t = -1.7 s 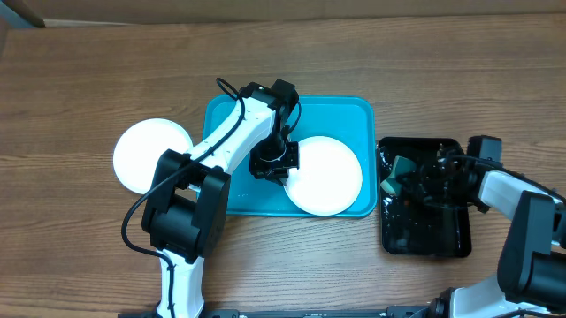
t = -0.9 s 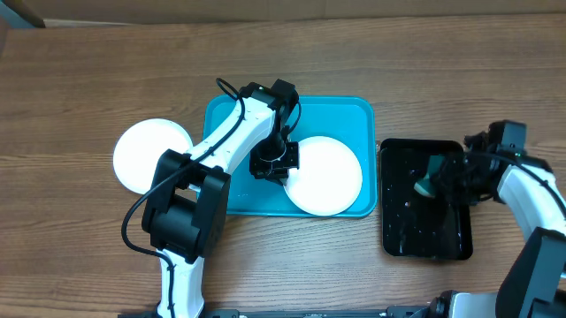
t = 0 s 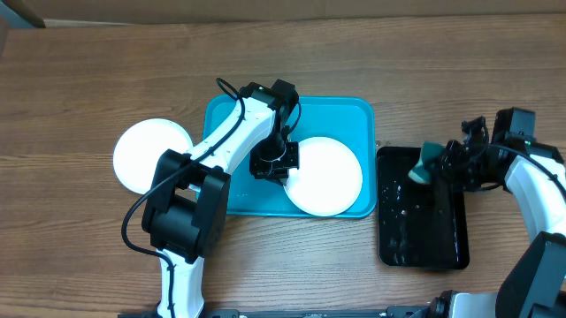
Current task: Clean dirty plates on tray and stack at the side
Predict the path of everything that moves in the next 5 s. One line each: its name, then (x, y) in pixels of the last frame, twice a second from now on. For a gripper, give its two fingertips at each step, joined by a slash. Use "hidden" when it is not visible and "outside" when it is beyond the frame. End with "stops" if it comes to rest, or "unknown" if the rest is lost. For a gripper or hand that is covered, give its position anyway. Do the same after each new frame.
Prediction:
white plate: (323, 176) (323, 176) (323, 176) (323, 176) (323, 176) (323, 176) (323, 176) (323, 176) (323, 176) (323, 176) (308, 160)
green sponge: (426, 163) (410, 182) (409, 180) (409, 178) (411, 184) (418, 188) (425, 193) (421, 168) (396, 178) (397, 178) (418, 169)
black tray: (423, 208) (423, 208) (425, 201) (425, 198) (426, 203) (430, 208) (433, 213) (432, 193) (426, 189) stops
robot's left gripper: (284, 185)/(284, 185) (284, 185)/(284, 185) (284, 185)/(284, 185) (284, 185)/(284, 185) (284, 186)/(284, 186) (284, 186)/(284, 186) (284, 185)/(284, 185) (284, 185)/(284, 185) (284, 185)/(284, 185) (284, 185)/(284, 185) (272, 167)/(272, 167)
robot's right gripper: (426, 167)/(426, 167) (408, 183)/(408, 184) (405, 188)/(406, 189) (409, 182)/(409, 183) (407, 188)/(407, 188) (414, 197)/(415, 197) (431, 191)/(431, 191) (427, 173)/(427, 173) (398, 183)/(399, 183) (399, 189)/(399, 189) (425, 167)/(426, 167)

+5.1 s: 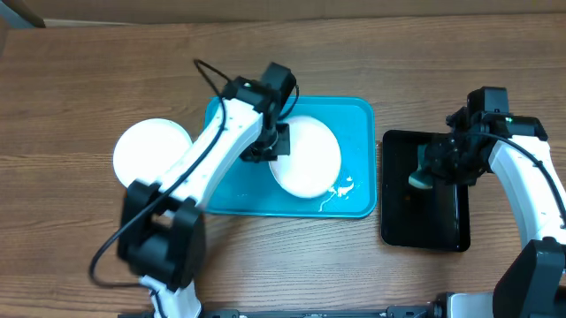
white plate: (304, 156) (277, 117) (275, 107) (273, 97) (270, 101) (264, 127) (196, 128) (159, 142) (154, 155) stops
green sponge: (424, 167) (424, 170) (425, 170) (425, 170) (425, 170) (425, 170) (426, 170) (426, 170) (426, 170) (421, 172) (400, 178)
robot's left gripper: (268, 157)/(268, 157) (238, 124)/(238, 124) (251, 103)/(252, 103) (252, 96)/(252, 96) (249, 90)/(249, 90) (230, 119)/(230, 119) (160, 142)/(160, 141) (109, 160)/(109, 160) (109, 185)/(134, 162) (122, 166)/(148, 146) (172, 181)/(210, 169)

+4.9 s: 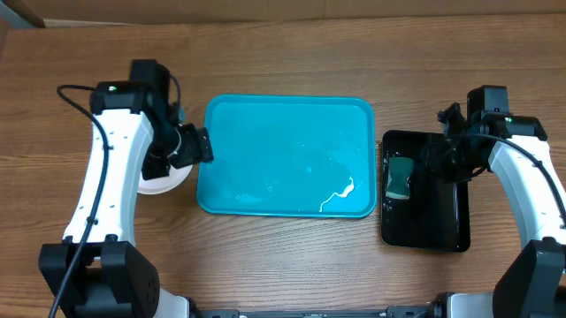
robot's left gripper: (171, 176)/(210, 164) (169, 180)/(209, 170) (147, 183)/(199, 175) (148, 216)/(200, 210) (149, 222)/(201, 217) stops
robot's right gripper: (418, 168)/(422, 169) (424, 174)/(431, 177) (432, 155)/(467, 163) (431, 187)/(479, 195) (430, 188)/(479, 197) (436, 183)/(488, 190) (445, 172)/(502, 170) (428, 172)/(480, 167) (417, 179)/(464, 178) stops

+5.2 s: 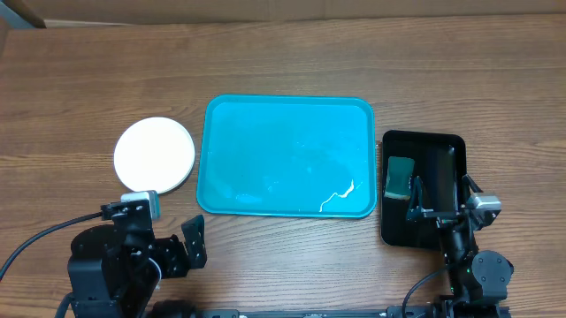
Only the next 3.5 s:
robot's left gripper: (149, 224)/(201, 218) (166, 199)/(211, 196) (165, 174)/(214, 181) (176, 183)/(222, 191) stops

